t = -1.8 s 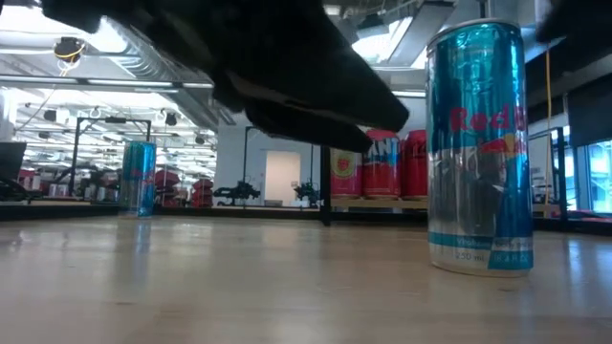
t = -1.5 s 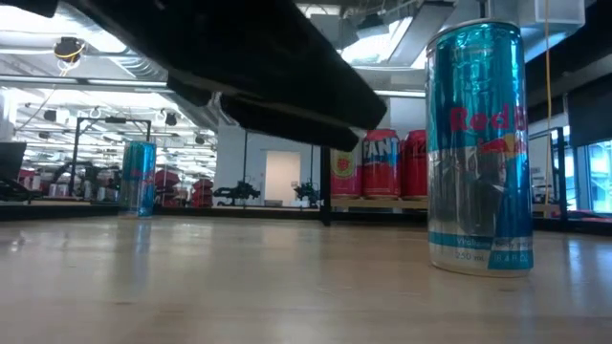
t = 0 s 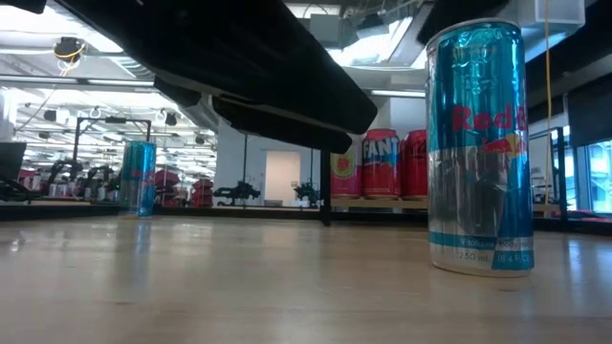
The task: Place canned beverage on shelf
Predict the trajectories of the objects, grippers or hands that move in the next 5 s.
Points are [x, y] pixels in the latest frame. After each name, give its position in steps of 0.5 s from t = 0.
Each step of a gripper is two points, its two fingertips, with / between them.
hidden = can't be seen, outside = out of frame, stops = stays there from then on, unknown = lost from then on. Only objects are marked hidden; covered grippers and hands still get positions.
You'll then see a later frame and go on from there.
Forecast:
blue and silver Red Bull can: [479, 148] [478, 148] [477, 148] [473, 119] [479, 70] [488, 51] [500, 72] [472, 97] [453, 130] [446, 158] [449, 168]
robot's left gripper: [351, 147]/[373, 126] [351, 148]/[372, 127] [351, 148]/[372, 128] [350, 149]/[370, 130] [283, 124]/[267, 104] [220, 114]/[194, 77] [241, 125]/[205, 109] [256, 142]/[206, 129] [257, 145]/[205, 131] [251, 144]/[192, 127] [254, 144]/[198, 129]
robot's right gripper: outside/[423, 44] [489, 10]/[452, 60] [468, 54]/[438, 89] [458, 124]/[434, 131] [473, 35]/[456, 48] [479, 36]/[473, 44] [493, 66]/[495, 70] [461, 91]/[465, 94] [441, 133]/[447, 136] [434, 148]/[439, 151] [437, 162]/[443, 164]

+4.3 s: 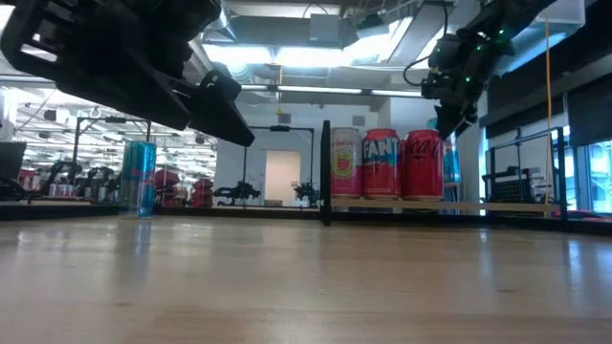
blue and silver Red Bull can: [444, 152] [449, 168] stops
blue and silver Red Bull can: [138, 180] [138, 180] [138, 180] [138, 180] [138, 180] [138, 180] [138, 180] [145, 176] [164, 166] [191, 144] [234, 142]
robot's left gripper: [252, 144]/[194, 127] [252, 144]/[193, 128] [256, 142]/[200, 126] [267, 135]/[228, 120] [218, 83]/[222, 77] [134, 109]/[158, 113] [130, 129]/[155, 129] [128, 150]/[152, 155] [144, 155]/[153, 157] [191, 121]/[192, 115] [243, 100]/[231, 84]
robot's right gripper: [434, 145]/[439, 147] [439, 163]/[445, 164] [439, 156]/[447, 159] [410, 70]/[416, 87] [371, 31]/[363, 54] [369, 52]/[358, 74] [369, 51]/[358, 73] [368, 54]/[357, 76] [362, 73]/[354, 90] [357, 63]/[350, 82] [352, 90]/[345, 105]

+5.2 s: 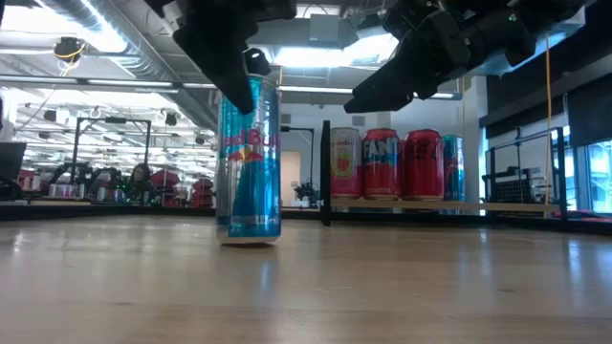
blue and silver Red Bull can: [249, 160] [240, 154] [232, 151] [227, 152] [227, 151] [229, 150] [229, 153] [229, 153] [276, 121] [356, 93] [443, 115]
robot's left gripper: [260, 126]/[249, 115] [276, 102]/[256, 79] [273, 27]/outside [183, 107]/[155, 84] [180, 149]/[147, 126] [181, 149]/[149, 126] [181, 149]/[149, 126] [181, 149]/[149, 126] [181, 149]/[149, 126] [175, 150]/[139, 127] [177, 148]/[142, 126]
robot's right gripper: [352, 96]/[345, 110] [352, 96]/[346, 111] [352, 74]/[340, 97] [308, 35]/[296, 73] [223, 35]/[229, 77] [214, 41]/[219, 84] [217, 20]/[217, 73] [211, 54]/[218, 93] [204, 85]/[209, 104] [335, 39]/[322, 55] [438, 85]/[428, 94]

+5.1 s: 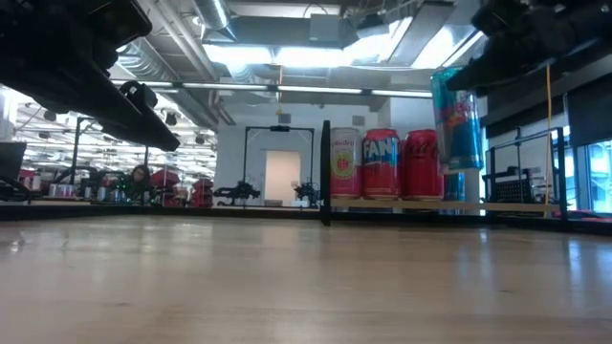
blue and silver Red Bull can: [457, 119] [458, 123] [452, 147] [446, 171] [444, 176] [444, 176] [447, 174] [457, 166] [461, 165] [465, 164] [469, 162]
robot's left gripper: [177, 148]/[143, 125] [190, 127]/[153, 101] [190, 127]/[152, 102] [186, 128]/[144, 101] [186, 128]/[144, 101] [185, 130]/[142, 103] [184, 132]/[141, 106] [184, 132]/[141, 105] [184, 133]/[142, 108] stops
robot's right gripper: [445, 86]/[436, 94] [454, 76]/[433, 93] [429, 117]/[411, 130] [429, 122]/[404, 144] [413, 99]/[398, 130] [408, 92]/[412, 125] [429, 143]/[435, 161] [453, 143]/[451, 149] [482, 120]/[480, 120] [465, 131]/[465, 133] [467, 146]/[467, 149]

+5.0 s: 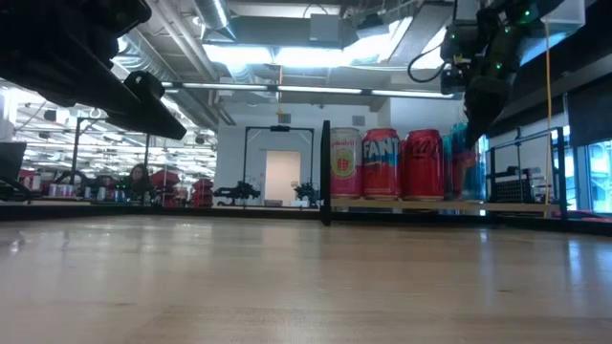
robot's left gripper: [184, 136]/[142, 112] [185, 136]/[142, 114] [181, 136]/[133, 112] [181, 136]/[133, 113] [229, 92]/[209, 68] [235, 69]/[232, 65] [191, 78]/[190, 78] [162, 95]/[162, 95] [154, 92]/[154, 92] [150, 86]/[150, 86] [145, 73]/[145, 73]
robot's right gripper: [467, 146]/[467, 149] [461, 148]/[462, 149] [460, 148]/[461, 148] [453, 117]/[456, 119] [396, 63]/[399, 82] [381, 64]/[379, 79] [419, 64]/[418, 65] [434, 83]/[433, 85] [454, 105]/[453, 106] [474, 111]/[473, 112] [477, 104]/[476, 106]

